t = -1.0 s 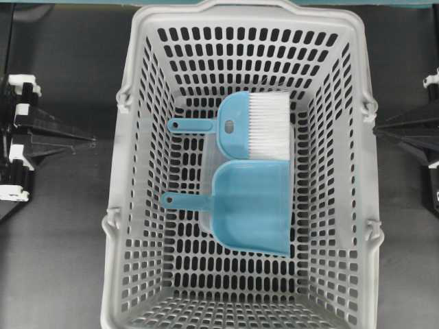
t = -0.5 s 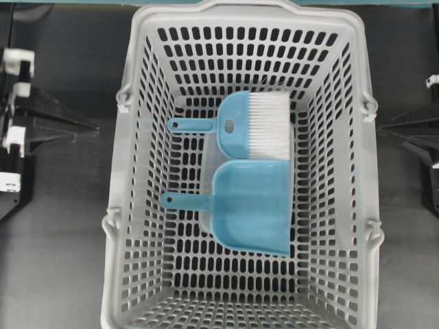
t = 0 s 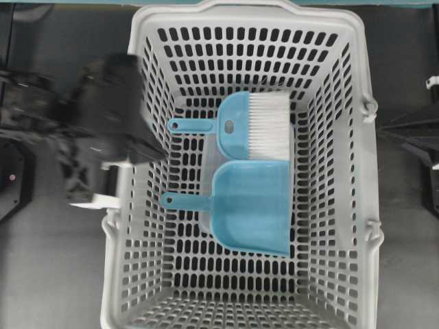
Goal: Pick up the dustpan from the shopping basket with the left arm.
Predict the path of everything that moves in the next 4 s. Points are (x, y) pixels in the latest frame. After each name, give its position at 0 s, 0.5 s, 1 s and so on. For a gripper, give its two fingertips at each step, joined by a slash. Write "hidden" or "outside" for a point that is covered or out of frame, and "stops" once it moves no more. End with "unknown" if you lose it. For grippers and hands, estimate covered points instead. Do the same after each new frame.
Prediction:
blue dustpan: (239, 206) (239, 206) (239, 206) (239, 206) (241, 192) (244, 175) (246, 163) stops
robot's left gripper: (174, 150)/(174, 156) (212, 160)/(206, 202) (216, 174)/(209, 225) (213, 181)/(207, 227) (211, 192)/(208, 212) (209, 154)/(206, 179) (210, 148)/(207, 174) stops

